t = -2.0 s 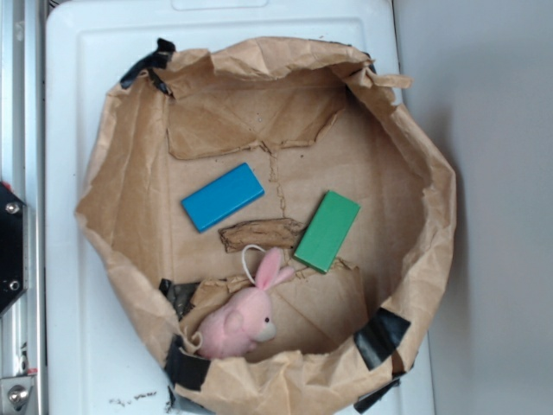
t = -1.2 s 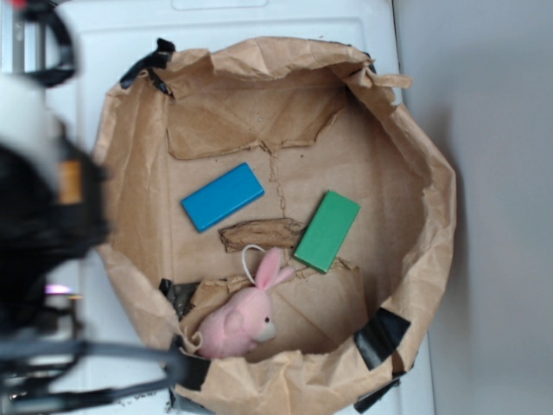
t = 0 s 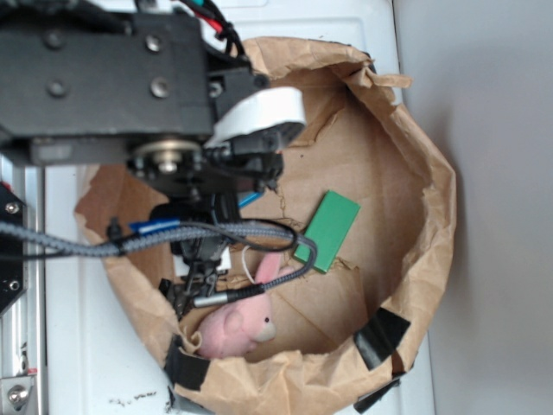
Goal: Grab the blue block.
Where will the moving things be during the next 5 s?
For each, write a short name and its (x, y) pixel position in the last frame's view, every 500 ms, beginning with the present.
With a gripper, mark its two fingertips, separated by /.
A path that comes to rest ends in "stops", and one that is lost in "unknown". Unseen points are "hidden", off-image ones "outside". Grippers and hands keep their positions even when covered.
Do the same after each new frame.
blue block: (222, 196) (222, 196) (222, 197) (223, 198) (223, 199) (225, 203) (228, 220) stops
brown piece of wood: (262, 234) (262, 234) (263, 234) (265, 235) (267, 235) (270, 235) (276, 233) stops
black robot gripper: (206, 258)/(206, 182) (248, 258)/(241, 182) (281, 241)/(272, 169) (266, 238)/(255, 172) (251, 236)/(238, 174) (239, 233)/(226, 179) (239, 231)/(231, 197) (239, 216)/(231, 183) (232, 223)/(220, 169) (240, 233)/(226, 172) (246, 240)/(230, 174)

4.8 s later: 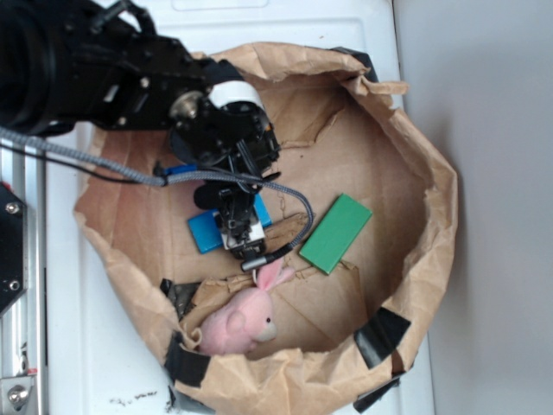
blue block: (230, 221) (226, 215) (223, 209) (223, 206) stops
green block: (336, 233) (336, 233) (336, 233) (339, 234) (353, 236) (349, 235) stops
brown piece of wood: (276, 233) (277, 233) (278, 233) (286, 231) (317, 220) (314, 220) stops
black robot gripper: (245, 239)/(229, 175) (247, 242)/(231, 173) (248, 244)/(233, 172) (258, 242)/(243, 172) (287, 235)/(271, 177) (236, 235)/(227, 170) (210, 245)/(200, 169) (192, 257)/(181, 182) (179, 259)/(171, 192) (171, 264)/(162, 199) (162, 268)/(154, 206)

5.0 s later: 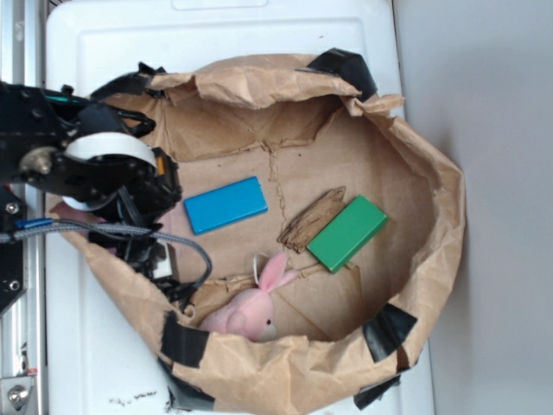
black robot gripper: (162, 268)/(154, 206) (197, 261)/(188, 203) (232, 255)/(223, 200) (266, 248)/(257, 198) (272, 230)/(262, 174) (271, 210)/(260, 144) (255, 220)/(242, 153) (247, 236)/(233, 169) (243, 239)/(230, 174) (241, 233)/(229, 175) (239, 226)/(228, 176)

